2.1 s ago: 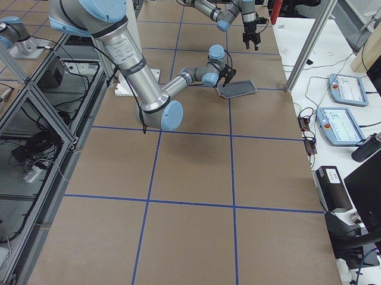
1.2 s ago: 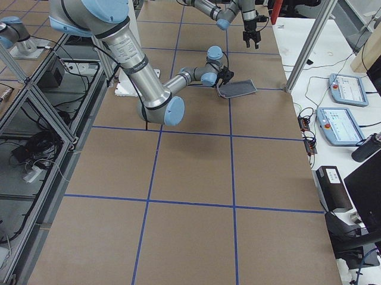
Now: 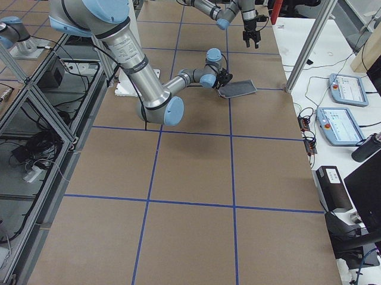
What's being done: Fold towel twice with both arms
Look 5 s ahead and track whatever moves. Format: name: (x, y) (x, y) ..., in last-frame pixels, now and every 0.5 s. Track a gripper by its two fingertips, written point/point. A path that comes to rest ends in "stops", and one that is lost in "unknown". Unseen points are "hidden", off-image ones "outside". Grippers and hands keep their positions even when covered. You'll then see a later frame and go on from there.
grey towel with pink underside: (236, 89) (236, 89) (236, 89) (236, 89) (236, 89) (227, 86) (217, 84) (211, 82) stops
robot's left gripper: (248, 46)/(256, 47) (248, 46)/(256, 48) (248, 46)/(256, 48) (248, 46)/(256, 48) (248, 46)/(256, 47) (248, 46)/(256, 47) (248, 46)/(256, 47) (248, 46)/(256, 47) (247, 46)/(255, 47) (245, 46)/(253, 47) (231, 47)/(239, 48)
robot's right gripper: (220, 82)/(216, 86) (220, 82)/(215, 87) (219, 83)/(215, 87) (217, 83)/(217, 84) (217, 82)/(217, 83) (211, 78)/(211, 79) (197, 74)/(197, 74) (192, 71)/(192, 71) (194, 69)/(193, 70) (206, 58)/(200, 66) (225, 58)/(216, 70)

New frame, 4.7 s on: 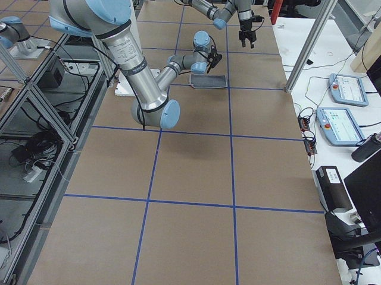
robot's left gripper: (243, 46)/(251, 47) (225, 49)/(232, 50) (203, 59)/(210, 60) (189, 68)/(195, 70) (186, 71)/(191, 74) (186, 73)/(191, 75) (187, 74)/(191, 76) (188, 75)/(192, 76) (191, 76)/(191, 76) (197, 73)/(197, 73) (208, 68)/(209, 68)
robot's right gripper: (213, 55)/(204, 66) (228, 63)/(220, 75) (233, 77)/(228, 90) (233, 79)/(229, 93) (233, 79)/(229, 93) (233, 80)/(229, 94) (233, 81)/(228, 95) stops

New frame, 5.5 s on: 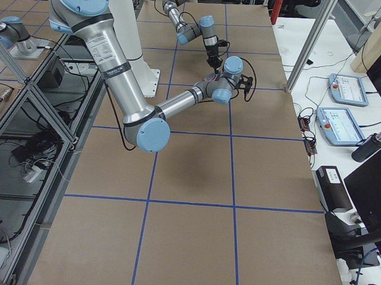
robot's left gripper: (217, 72)/(217, 72) (223, 73)/(223, 73) (228, 73)/(228, 73) (231, 72)/(231, 72) (231, 74)/(231, 74) (231, 70)/(239, 70) (233, 61)/(244, 61) (233, 50)/(244, 49) (235, 44)/(246, 43) stops
robot's right gripper: (232, 84)/(228, 98) (232, 85)/(227, 99) (232, 86)/(227, 100) (232, 86)/(227, 100) (232, 86)/(227, 100) (232, 85)/(227, 99) (238, 82)/(235, 96) (243, 75)/(245, 89) (238, 68)/(240, 81) (232, 73)/(235, 83) (230, 78)/(233, 87)

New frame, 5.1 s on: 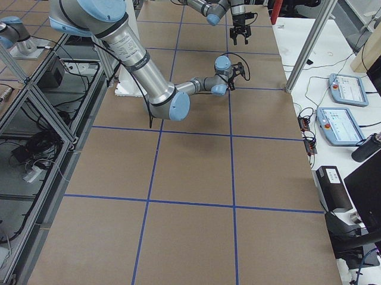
grey towel with pink underside: (219, 82) (221, 82) (223, 82) (225, 83) (227, 84) (227, 84) stops
robot's left gripper: (235, 44)/(245, 43) (235, 44)/(245, 43) (235, 44)/(245, 43) (235, 44)/(245, 44) (234, 45)/(245, 44) (234, 45)/(244, 44) (234, 45)/(244, 44) (234, 45)/(244, 44) (234, 45)/(244, 44) (235, 35)/(242, 36) (236, 10)/(238, 15)
robot's right gripper: (230, 78)/(233, 86) (227, 79)/(230, 86) (228, 81)/(229, 85) (229, 83)/(230, 84) (232, 86)/(232, 86) (231, 84)/(231, 85) (228, 89)/(229, 89) (227, 84)/(229, 90) (232, 77)/(235, 90) (244, 77)/(246, 91) (258, 105)/(264, 119)

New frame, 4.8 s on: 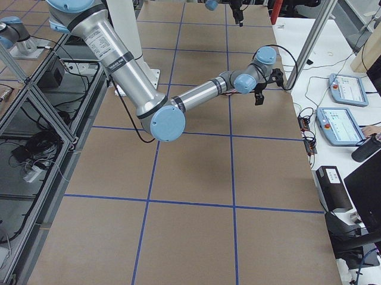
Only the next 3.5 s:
robot's left gripper: (236, 22)/(240, 25) outside/(231, 0) outside outside outside outside outside outside
robot's right gripper: (253, 90)/(257, 104) (259, 128)/(266, 143) (251, 157)/(257, 175) (237, 173)/(238, 194) (216, 179)/(216, 200) (212, 179)/(212, 201) stops

